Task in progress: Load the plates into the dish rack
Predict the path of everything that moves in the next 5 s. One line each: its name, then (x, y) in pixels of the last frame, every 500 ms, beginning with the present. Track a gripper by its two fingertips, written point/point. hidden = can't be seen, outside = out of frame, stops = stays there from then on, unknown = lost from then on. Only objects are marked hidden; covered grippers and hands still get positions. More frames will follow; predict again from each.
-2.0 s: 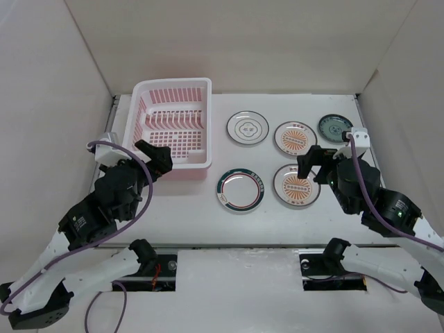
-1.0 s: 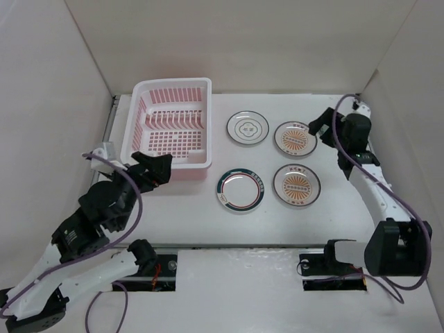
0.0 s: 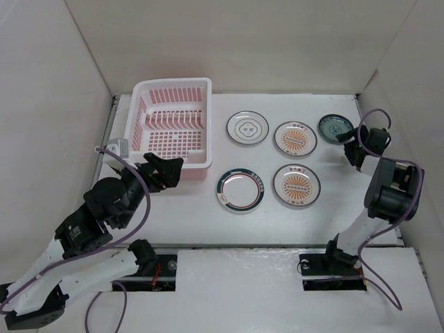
small dark green patterned plate: (336, 128) (336, 128) (336, 128) (336, 128) (336, 128) (334, 124) (330, 114) (309, 89) (281, 108) (263, 118) (254, 122)
robot's left gripper: (157, 162)/(182, 158) (158, 161)/(184, 158) (158, 161)/(184, 158) (156, 161)/(182, 158) (153, 161)/(179, 158) (148, 163)/(174, 159) (159, 159)/(185, 156) (193, 140)/(220, 139) (218, 120)/(245, 127) (227, 115)/(250, 125) (239, 123)/(242, 124)
robot's right gripper: (338, 136)/(346, 152) (343, 136)/(350, 150) (346, 135)/(352, 146) (346, 137)/(350, 143) (346, 139)/(348, 142) (348, 136)/(348, 136) (350, 121)/(350, 121) (326, 97)/(326, 97) (299, 110)/(299, 110) (283, 114)/(283, 114) (275, 117)/(275, 117)

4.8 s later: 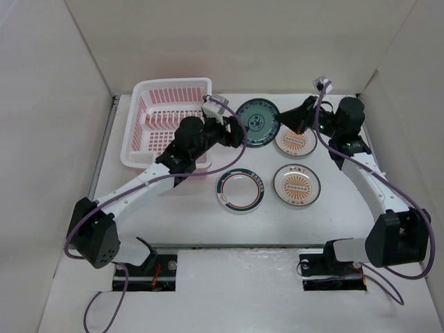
small dark green patterned plate: (257, 123) (249, 120) (206, 93) (161, 96) (146, 111) (146, 111) (147, 112) (149, 113) (150, 114) hidden hidden
robot's left gripper: (232, 119)/(247, 126) (238, 121)/(239, 122) (195, 90)/(196, 90) (136, 98)/(137, 97) (132, 103)/(133, 103) (133, 104)/(134, 104) (134, 106)/(135, 106) (136, 111)/(137, 111) (138, 113)/(139, 113) (138, 119)/(148, 119) (135, 116)/(151, 116)
robot's right gripper: (277, 116)/(277, 116) (269, 121)/(274, 116) (267, 116)/(284, 110) (250, 120)/(269, 113) (245, 124)/(264, 116) (243, 124)/(262, 116) stops

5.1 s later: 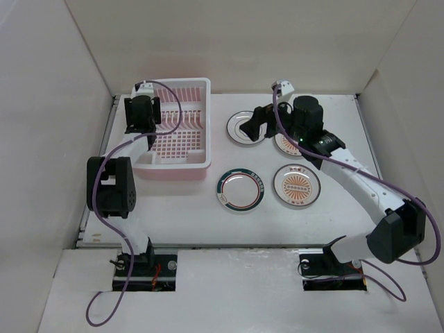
white plate with thin dark rim: (248, 128) (248, 128) (248, 128) (248, 128) (248, 128) (247, 128) (245, 129) (245, 122) (248, 111) (244, 109) (236, 114)
robot's left gripper: (133, 113)/(149, 113) (133, 84)/(160, 81) (163, 100)/(186, 98) (175, 117)/(198, 118) (176, 120)/(198, 121) (175, 120)/(198, 122) (175, 121)/(198, 122) (175, 122)/(198, 123) (177, 120)/(200, 120) (195, 117)/(217, 117) (207, 110)/(221, 112)
robot's right gripper: (240, 126)/(259, 117) (259, 117)/(277, 115) (266, 111)/(280, 111) (262, 115)/(274, 117) (261, 120)/(271, 123) (256, 122)/(266, 124) (259, 125)/(262, 126) (258, 125)/(258, 125) (266, 107)/(266, 107) (269, 91)/(269, 91) (252, 101)/(252, 101)

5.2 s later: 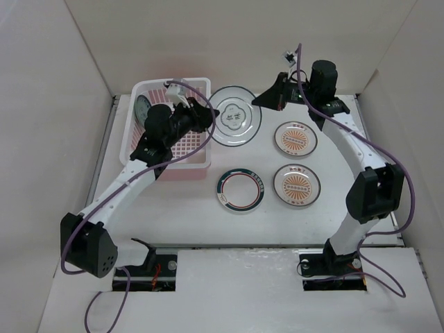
white plate with thin dark rim: (233, 116) (210, 109) (168, 97) (158, 100) (156, 104) (156, 107) stops
robot's left gripper: (216, 110)/(217, 110) (201, 99)/(202, 99) (148, 87)/(149, 87) (142, 93)/(144, 93) (144, 100)/(145, 100) (147, 104)/(148, 104) (147, 105)/(149, 105) (143, 107)/(153, 107) (133, 89)/(159, 89) (154, 50)/(185, 53) (181, 67)/(210, 71)
robot's right gripper: (252, 102)/(252, 102) (250, 102)/(257, 95) (250, 109)/(260, 106) (242, 122)/(253, 117) (239, 123)/(250, 118) (238, 123)/(249, 117) (237, 124)/(248, 119) (236, 125)/(247, 119) (238, 123)/(249, 118) (302, 136)/(317, 146) (308, 140)/(319, 153)

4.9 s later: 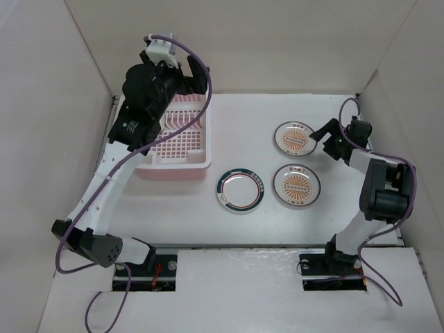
orange sunburst plate: (296, 139) (295, 139) (290, 138) (289, 130) (280, 106) (263, 112) (252, 114) (187, 95) (167, 101) (168, 106) (169, 108)
robot's left gripper: (177, 63)/(207, 67) (181, 69)/(211, 74) (179, 69)/(209, 73) (184, 71)/(213, 75) (220, 91)/(242, 98) (241, 103)/(252, 108) (242, 103)/(243, 104) (162, 74)/(163, 74) (155, 99)/(156, 99) (158, 100)/(160, 100) (160, 104)/(161, 104)
robot's right gripper: (311, 135)/(323, 148) (305, 135)/(313, 146) (307, 147)/(307, 147) (306, 137)/(306, 137) (298, 113)/(298, 113) (283, 113)/(283, 113) (278, 113)/(279, 114) (260, 114)/(272, 114) (250, 124)/(266, 122) stops

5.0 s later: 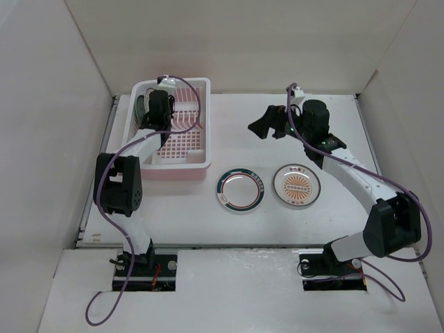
robot's left gripper: (160, 104)/(161, 104) (157, 107)/(164, 107) (147, 98)/(171, 101) (174, 65)/(203, 70) (233, 90)/(250, 102) (271, 138)/(282, 148) (278, 158)/(287, 167) (283, 166)/(290, 172) (284, 171)/(287, 174) (284, 174)/(284, 174) (285, 170)/(286, 171)
robot's right gripper: (249, 126)/(265, 123) (248, 126)/(264, 123) (248, 125)/(264, 122) (288, 146)/(306, 151) (343, 129)/(366, 133) (327, 144)/(351, 142) (322, 147)/(346, 143) stops

